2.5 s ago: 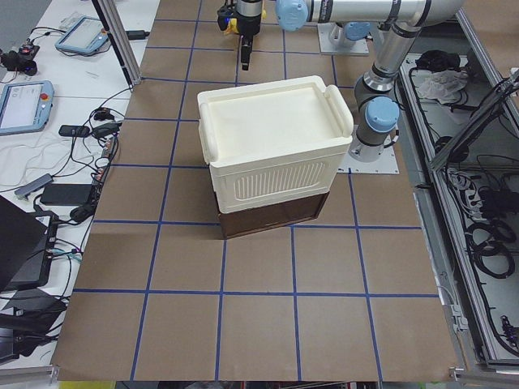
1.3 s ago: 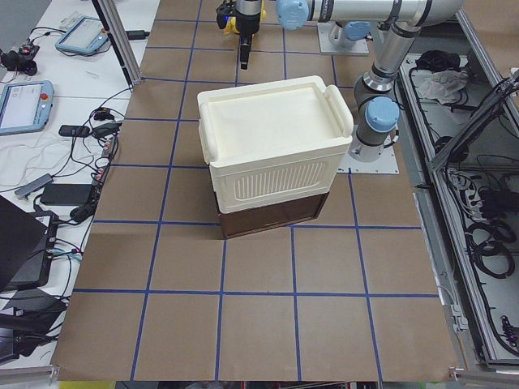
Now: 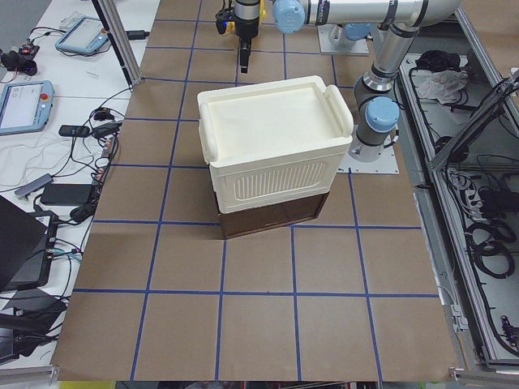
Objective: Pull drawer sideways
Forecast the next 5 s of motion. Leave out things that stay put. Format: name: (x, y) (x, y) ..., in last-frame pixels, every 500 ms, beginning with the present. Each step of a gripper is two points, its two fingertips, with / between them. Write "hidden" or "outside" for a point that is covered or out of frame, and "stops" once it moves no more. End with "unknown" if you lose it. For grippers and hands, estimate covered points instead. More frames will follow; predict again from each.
black gripper: (244, 73)/(244, 68) (243, 83)/(243, 78) (242, 92)/(242, 87) (241, 102)/(241, 97) (241, 112)/(241, 106) (240, 122)/(240, 116) (240, 132)/(240, 126) (241, 134)/(241, 128) (242, 135)/(242, 129) stops

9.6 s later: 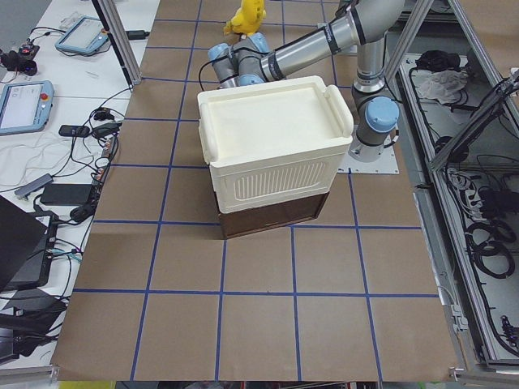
black gripper: (247, 136)/(247, 134) (247, 136)/(247, 134) (247, 136)/(247, 134) (246, 136)/(246, 133) (246, 134)/(246, 132) (246, 132)/(246, 130) (246, 130)/(246, 128) (244, 127)/(244, 124) stops

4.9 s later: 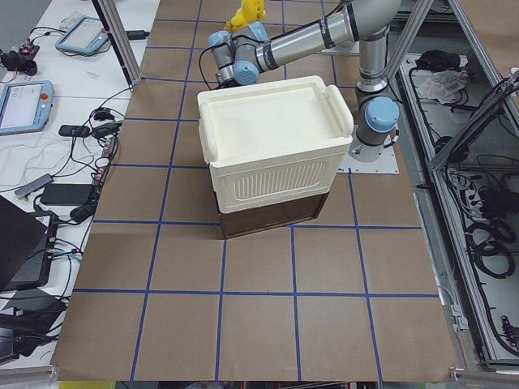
black gripper: (245, 126)/(245, 123) (245, 125)/(245, 122) (245, 124)/(245, 122) (245, 123)/(245, 121) (245, 122)/(245, 119) (244, 120)/(244, 118) (243, 118)/(243, 116) (242, 116)/(242, 114) (240, 114)/(240, 112) stops

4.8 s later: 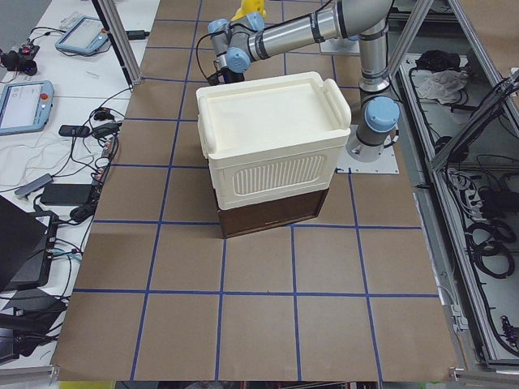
black gripper: (239, 113)/(239, 110) (240, 112)/(240, 109) (240, 110)/(240, 108) (239, 109)/(239, 106) (240, 109)/(240, 103) (241, 103)/(241, 97) (241, 96)/(241, 90) (242, 86)/(242, 80) (242, 75)/(242, 69) (242, 63)/(242, 58) (243, 65)/(243, 60)

